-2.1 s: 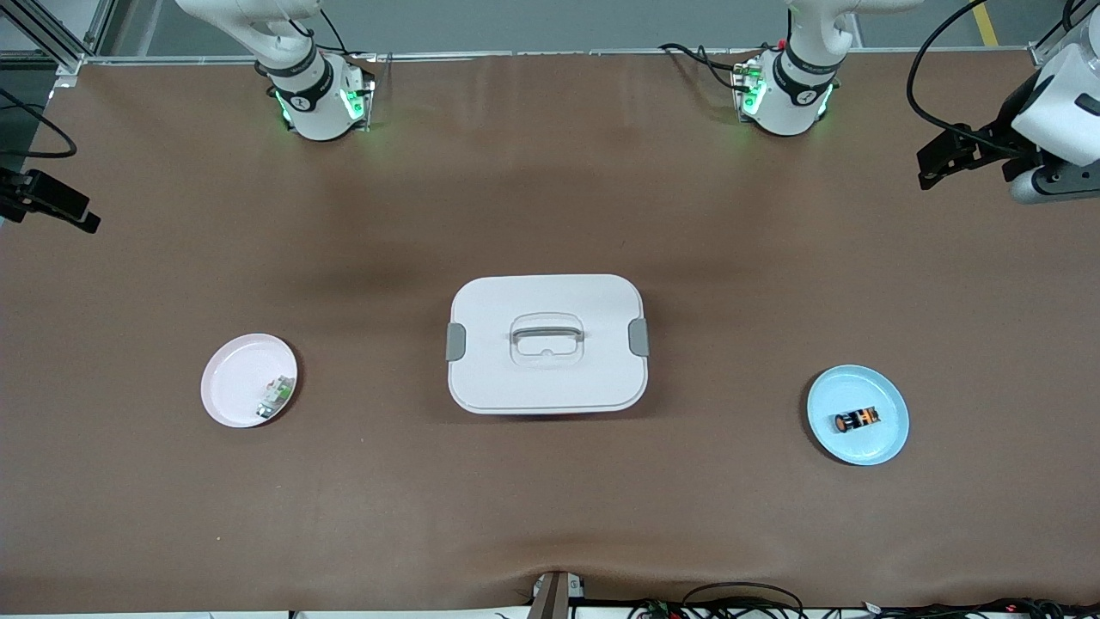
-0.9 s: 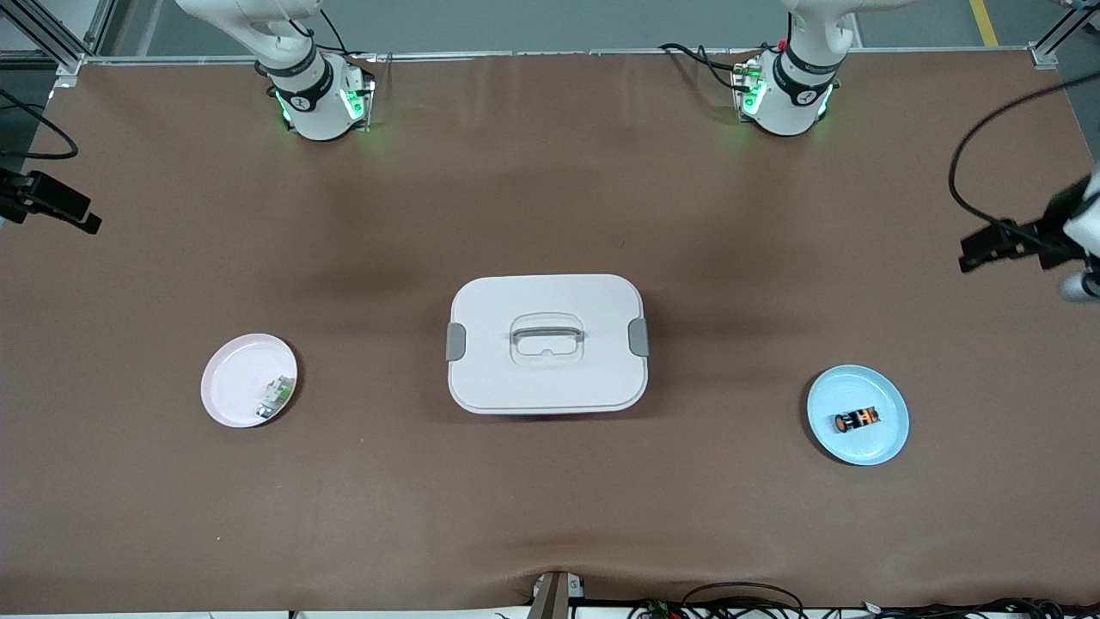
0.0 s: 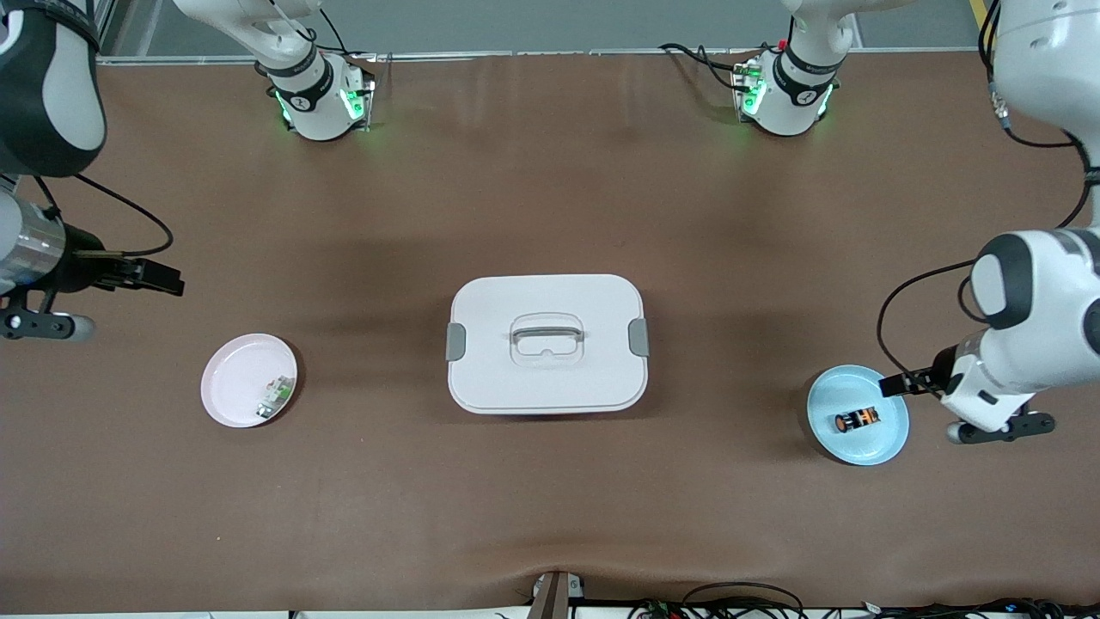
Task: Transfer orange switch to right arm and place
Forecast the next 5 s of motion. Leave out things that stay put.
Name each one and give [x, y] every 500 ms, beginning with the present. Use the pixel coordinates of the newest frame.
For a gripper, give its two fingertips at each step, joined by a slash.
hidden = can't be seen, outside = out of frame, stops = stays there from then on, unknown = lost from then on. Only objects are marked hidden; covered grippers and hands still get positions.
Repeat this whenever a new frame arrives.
orange and black switch: [856, 418] [856, 418] [856, 418] [856, 418] [856, 418] [856, 418] [856, 418] [862, 418] [850, 395] [827, 354] [749, 320]
robot's left gripper: [886, 391]/[938, 382] [850, 408]/[896, 400] [843, 416]/[888, 406] [840, 421]/[883, 408] [839, 423]/[881, 409] [838, 424]/[880, 411] [841, 423]/[873, 413] [848, 424]/[879, 413] [830, 393]/[860, 381] [810, 353]/[841, 337] [733, 322]/[763, 298]
robot's right gripper: [115, 283]/[177, 288] [138, 293]/[199, 297] [144, 293]/[203, 297] [177, 290]/[231, 293] [232, 285]/[276, 287] [287, 274]/[328, 278] [300, 271]/[337, 276] [302, 269]/[338, 274] stops

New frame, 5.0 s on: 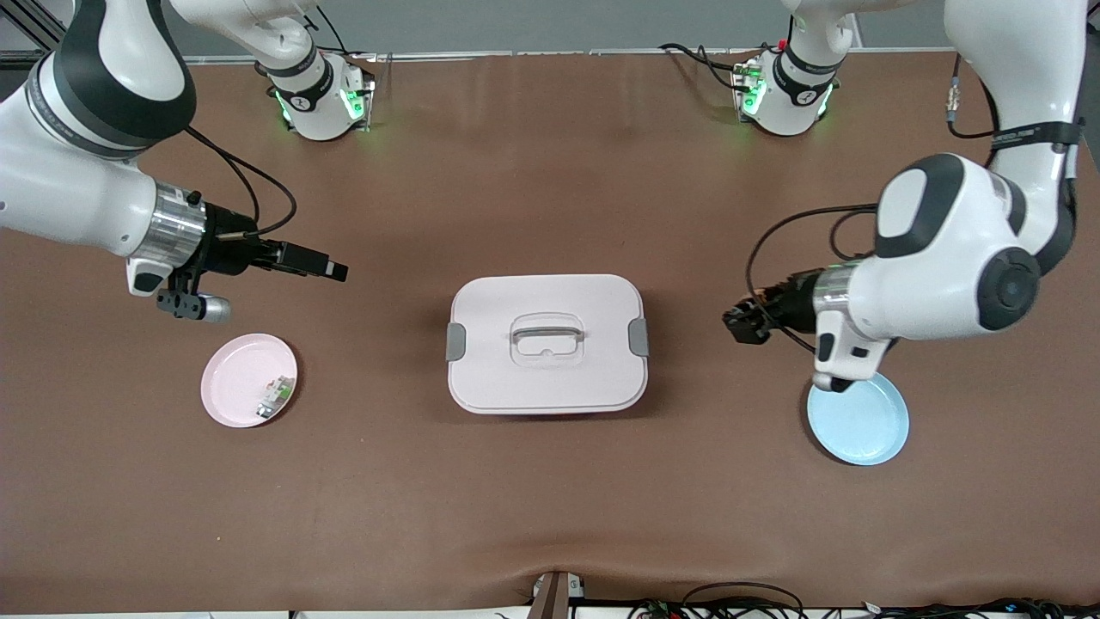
orange and black switch: [744, 318] [665, 301] [603, 265] [560, 249] [540, 241] [536, 238] [531, 235] stops
robot's left gripper: [728, 320]/[758, 296] [651, 302]/[677, 270] [589, 271]/[609, 234] [541, 257]/[557, 218] [527, 257]/[539, 216] [520, 256]/[531, 214] stops
robot's right gripper: [309, 269]/[345, 274] [338, 270]/[372, 273] [393, 252]/[423, 252] [435, 240]/[465, 239] [454, 226]/[482, 224] [482, 216]/[509, 214] [491, 217]/[517, 219] [505, 221]/[530, 227] [517, 217]/[544, 221] [527, 222]/[550, 224] [536, 225]/[549, 226]

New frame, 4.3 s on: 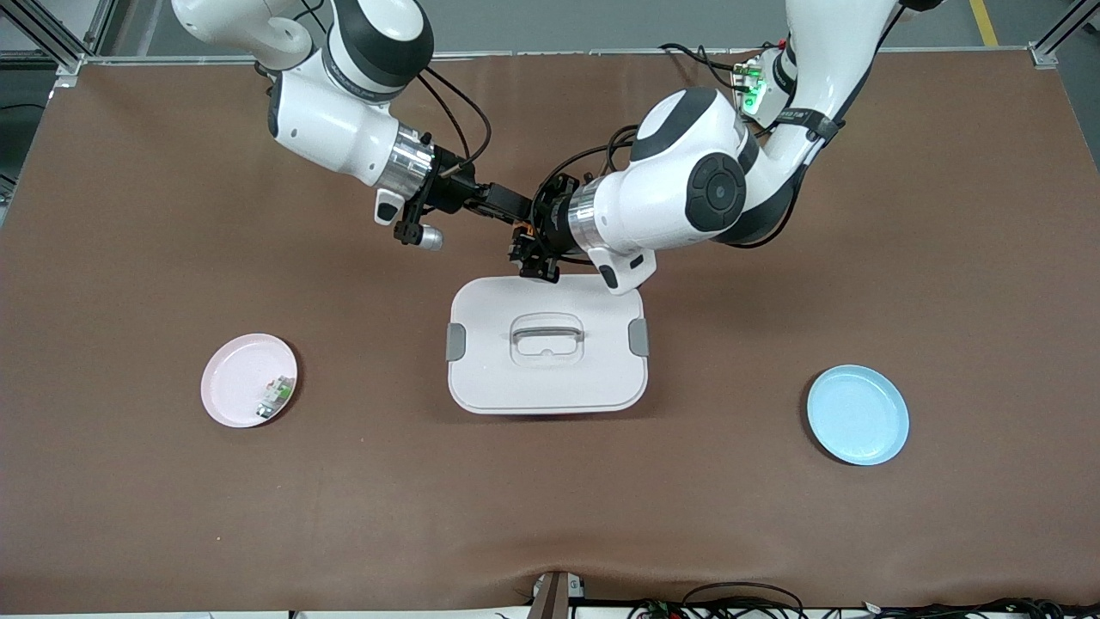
orange and black switch: [526, 230] [525, 230] [525, 229] [521, 231] [501, 245] [481, 259] [440, 274] [357, 292] [274, 311] [231, 328] [230, 345]
robot's left gripper: [516, 255]/[525, 212] [514, 254]/[524, 211] [514, 254]/[524, 211] [513, 259]/[526, 202] [525, 270]/[537, 211] [578, 290]/[594, 233] [676, 331]/[709, 286] [777, 346]/[824, 314] [840, 310]/[901, 288] [908, 242]/[979, 234] [913, 208]/[985, 200]
robot's right gripper: [520, 220]/[548, 223] [536, 225]/[549, 226] [536, 225]/[549, 226] [538, 224]/[550, 225] [537, 227]/[549, 227] [510, 246]/[526, 243] [439, 269]/[458, 260] [319, 307]/[339, 293] [249, 323]/[268, 305] [193, 344]/[209, 323] [202, 371]/[213, 351]

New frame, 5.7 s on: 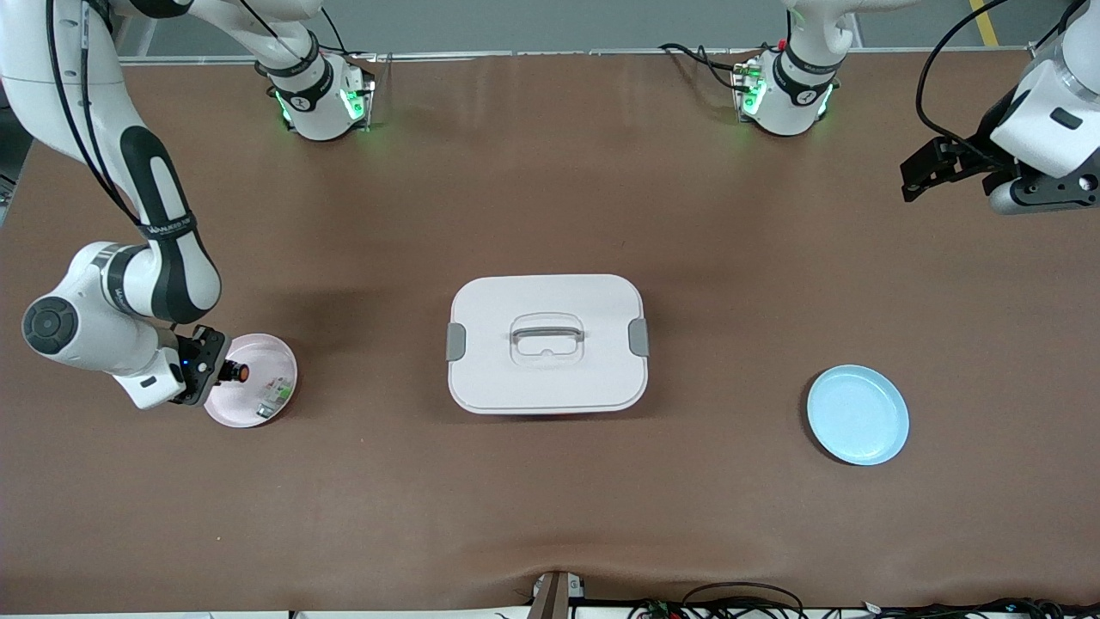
robot's left gripper: [908, 196]/[981, 190] [908, 197]/[980, 192] [929, 221]/[1000, 215] [932, 224]/[1004, 218] [934, 223]/[1006, 218] [936, 219]/[1009, 213] [947, 215]/[1020, 208] [946, 208]/[1019, 201] stops
robot's right gripper: [214, 382]/[222, 362] [222, 383]/[229, 364] [227, 383]/[234, 364] [231, 382]/[238, 364] [221, 396]/[237, 354] [218, 401]/[237, 358] [229, 394]/[248, 352] [232, 391]/[252, 350] [222, 370]/[255, 340] [211, 351]/[255, 345] [147, 358]/[198, 359]

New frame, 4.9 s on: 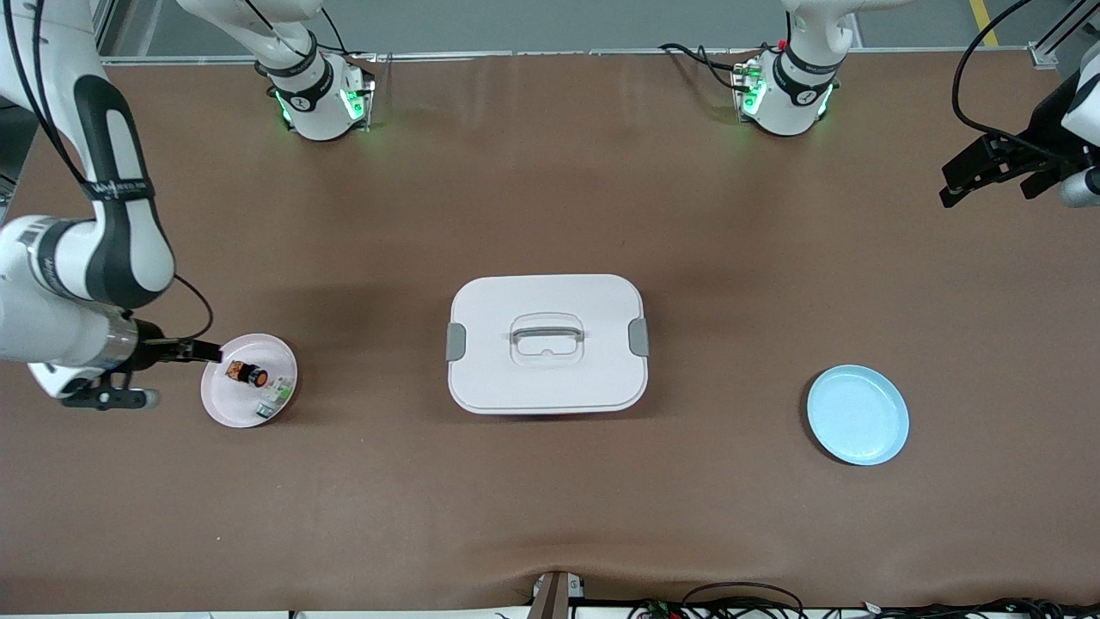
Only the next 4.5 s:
robot's right gripper: [171, 355]/[219, 356] [67, 345]/[127, 349] [64, 296]/[126, 301] [73, 257]/[134, 264] [69, 242]/[131, 248] [33, 225]/[101, 230] [28, 242]/[97, 247] [21, 243]/[91, 249] [26, 233]/[95, 238] [26, 233]/[95, 238]

